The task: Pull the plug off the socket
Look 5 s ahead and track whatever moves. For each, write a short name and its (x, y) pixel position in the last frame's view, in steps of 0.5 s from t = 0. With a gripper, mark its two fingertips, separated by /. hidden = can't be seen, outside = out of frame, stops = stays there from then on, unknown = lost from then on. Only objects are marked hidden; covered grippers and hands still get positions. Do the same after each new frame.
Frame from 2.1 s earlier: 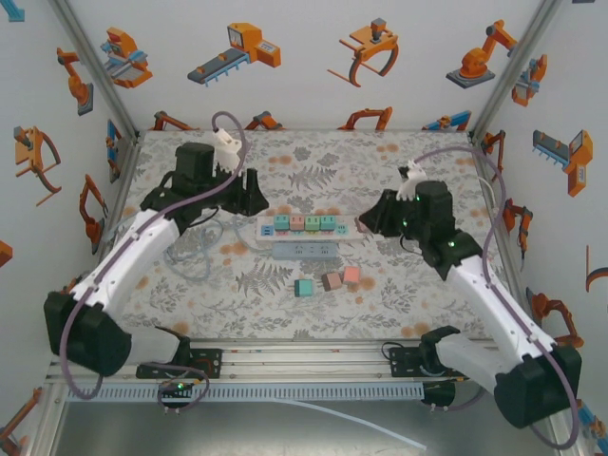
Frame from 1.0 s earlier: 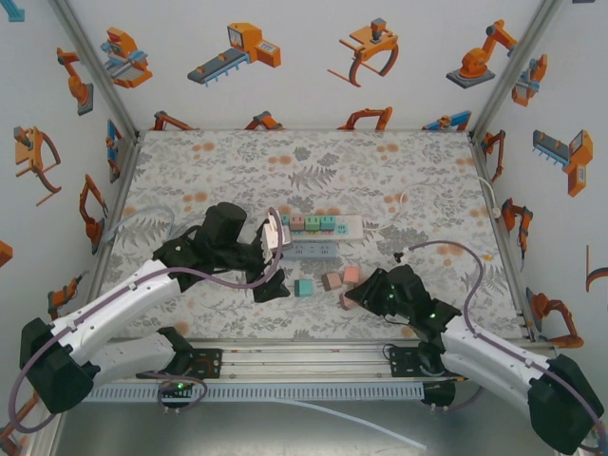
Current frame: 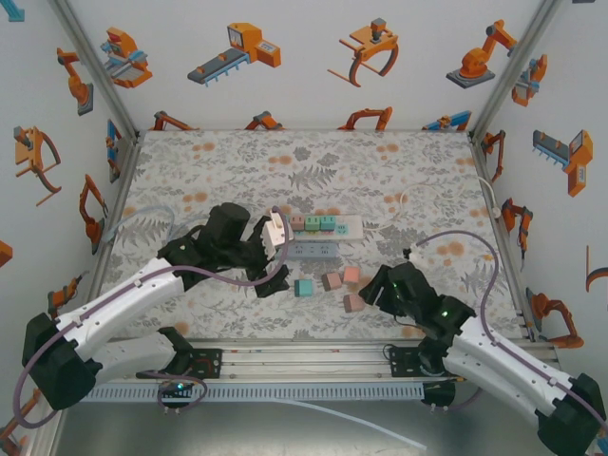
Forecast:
teal cube plug: (328, 223) (328, 223) (328, 223) (328, 223) (328, 224) (329, 224) (330, 224) (330, 222) (332, 236) (334, 261) (336, 286)
robot's left gripper: (286, 244)/(296, 278) (240, 213)/(270, 224) (223, 205)/(255, 205) (238, 209)/(259, 209) (248, 214)/(265, 213) (255, 215)/(270, 214) (256, 214)/(271, 215) (256, 214)/(271, 214) (256, 213)/(272, 214) (251, 199)/(270, 202) (256, 208)/(275, 226)
robot's right gripper: (369, 278)/(384, 285) (339, 236)/(361, 219) (323, 232)/(327, 205) (318, 226)/(319, 210) (318, 225)/(318, 214) (319, 224)/(319, 215) (319, 224)/(320, 215) (320, 223)/(320, 214) (320, 213)/(322, 203) (342, 186)/(351, 184) (342, 258)/(350, 262)

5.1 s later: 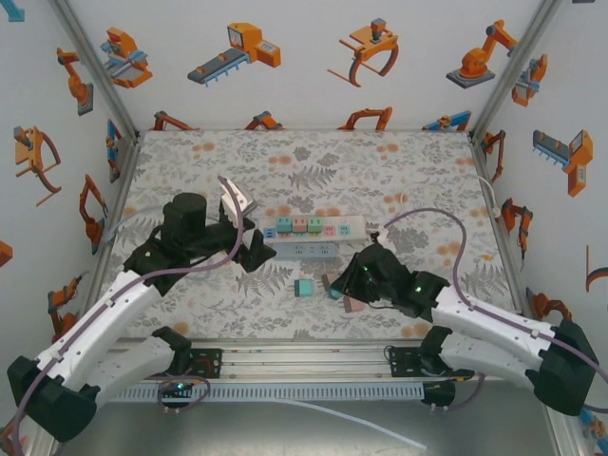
teal cube plug: (336, 291) (330, 295) (324, 300) (328, 302) stops
robot's left gripper: (259, 216)/(277, 239) (265, 233)/(281, 265) (268, 234)/(283, 265) (268, 235)/(283, 265) (264, 230)/(282, 258) (245, 207)/(274, 220) (227, 202)/(255, 200) (239, 205)/(257, 202) (252, 216)/(267, 214) (259, 217)/(270, 215) (260, 216)/(272, 215)
robot's right gripper: (340, 269)/(348, 273) (328, 279)/(336, 284) (328, 280)/(335, 285) (333, 283)/(345, 291) (343, 271)/(358, 277) (329, 239)/(350, 220) (311, 228)/(317, 201) (304, 223)/(305, 205) (304, 226)/(305, 214) stops

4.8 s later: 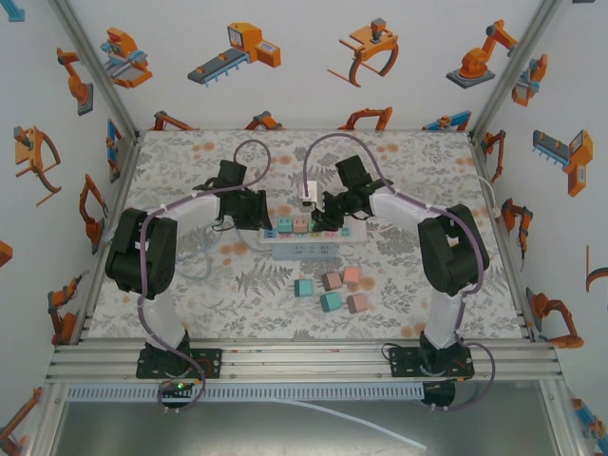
green cube plug: (316, 224) (316, 219) (322, 205) (351, 214) (375, 249) (377, 273) (370, 274) (376, 276) stops
robot's left gripper: (260, 216)/(272, 215) (259, 215)/(271, 214) (253, 206)/(267, 206) (253, 193)/(269, 202) (273, 205)/(287, 239) (272, 208)/(287, 242) (269, 206)/(288, 237) (262, 202)/(286, 228) (254, 196)/(282, 215) (229, 188)/(258, 189) (236, 194)/(257, 189)
robot's right gripper: (305, 223)/(305, 214) (305, 221)/(305, 211) (308, 201)/(310, 191) (345, 194)/(354, 190) (396, 232)/(402, 238) (385, 259)/(389, 266) (372, 254)/(379, 264) (379, 251)/(392, 267) (394, 219)/(416, 228) (335, 218)/(354, 185) (294, 221)/(297, 192)

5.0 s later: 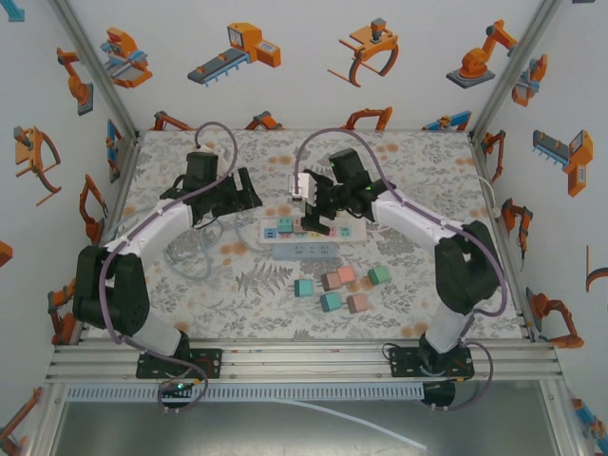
pink cube plug: (300, 225) (300, 225) (301, 225) (301, 226) (301, 226) (302, 226) (302, 223) (316, 227) (342, 236) (367, 244) (384, 273)
robot's left gripper: (236, 194)/(256, 189) (245, 204)/(261, 199) (256, 210)/(268, 207) (260, 220)/(270, 218) (261, 221)/(271, 219) (262, 220)/(271, 219) (261, 220)/(271, 219) (262, 220)/(271, 219) (258, 205)/(269, 204) (257, 202)/(266, 210) (269, 228)/(276, 251)
robot's right gripper: (294, 221)/(297, 192) (286, 228)/(287, 209) (286, 227)/(287, 217) (286, 227)/(286, 218) (286, 227)/(287, 218) (286, 227)/(287, 218) (287, 227)/(287, 218) (286, 222)/(286, 212) (294, 209)/(298, 200) (351, 210)/(359, 210) (392, 252)/(398, 258)

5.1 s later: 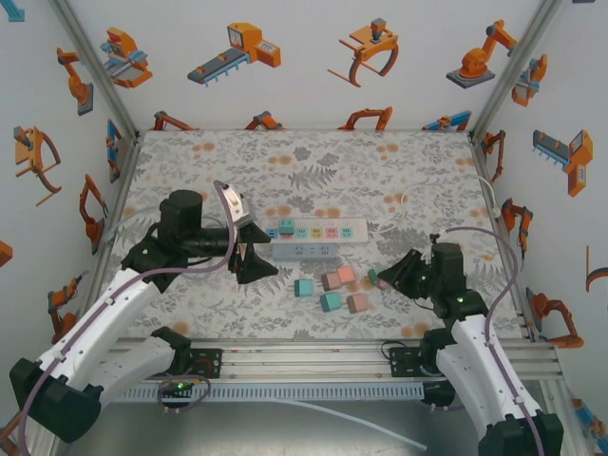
pink cube plug: (386, 281) (376, 297) (367, 298) (370, 298) stops
robot's left gripper: (272, 232)/(278, 257) (279, 236)/(285, 265) (278, 234)/(286, 264) (277, 232)/(286, 263) (275, 230)/(285, 261) (258, 214)/(282, 232) (216, 197)/(244, 188) (231, 206)/(252, 195) (245, 214)/(259, 206) (255, 221)/(268, 215) (259, 221)/(271, 217)
robot's right gripper: (390, 261)/(396, 267) (379, 278)/(385, 284) (369, 277)/(377, 285) (373, 274)/(384, 284) (382, 278)/(396, 288) (380, 223)/(398, 225) (313, 218)/(324, 193) (278, 229)/(281, 207) (276, 225)/(277, 216) stops

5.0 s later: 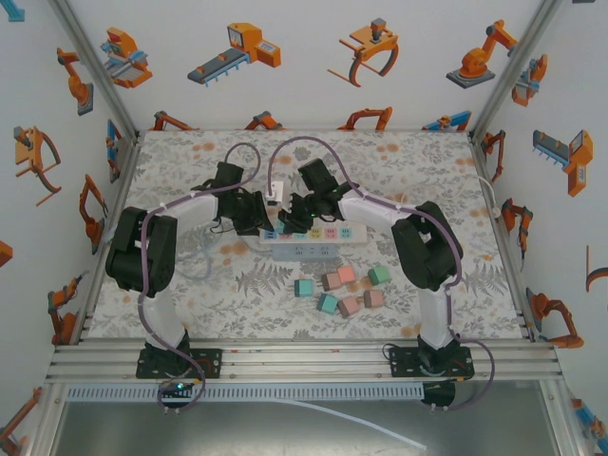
teal cube plug: (285, 226) (289, 217) (293, 208) (299, 224) (303, 271) (294, 295) (290, 310) stops
robot's left gripper: (259, 221)/(271, 217) (259, 221)/(271, 218) (257, 222)/(270, 219) (248, 191)/(263, 189) (228, 216)/(250, 236) (248, 266)/(255, 303) (252, 271)/(256, 309) (245, 263)/(255, 300) (234, 245)/(259, 270) (187, 225)/(222, 231) (167, 225)/(200, 222)
robot's right gripper: (274, 224)/(276, 215) (274, 222)/(275, 213) (276, 213)/(278, 204) (311, 193)/(319, 191) (307, 256)/(313, 260) (299, 288)/(306, 293) (299, 294)/(309, 304) (313, 291)/(325, 302) (346, 226)/(372, 237) (418, 206)/(451, 220) (421, 214)/(453, 222)

